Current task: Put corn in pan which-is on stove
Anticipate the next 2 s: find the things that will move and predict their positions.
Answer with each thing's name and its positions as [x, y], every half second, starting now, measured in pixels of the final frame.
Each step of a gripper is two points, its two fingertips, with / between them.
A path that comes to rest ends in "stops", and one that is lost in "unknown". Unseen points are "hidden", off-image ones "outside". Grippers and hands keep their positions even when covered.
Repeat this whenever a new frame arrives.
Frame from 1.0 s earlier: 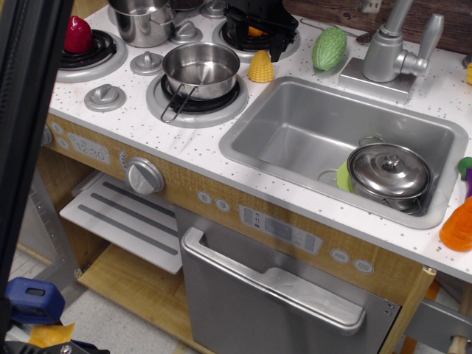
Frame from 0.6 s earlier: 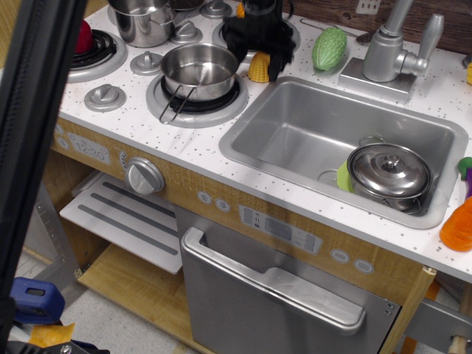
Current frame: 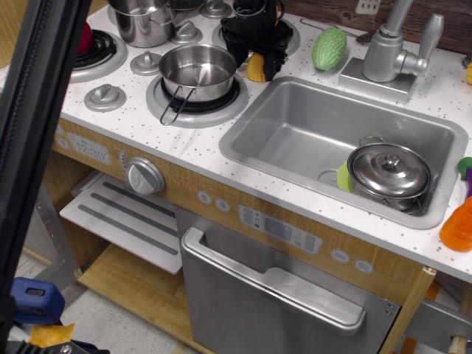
yellow toy corn: [257, 68] [253, 63] [258, 44] [242, 36] [212, 35]
black robot gripper: [237, 69]/[269, 80] [240, 66]/[264, 77] [244, 48]/[270, 61] [227, 40]/[254, 54] [195, 37]/[224, 53]

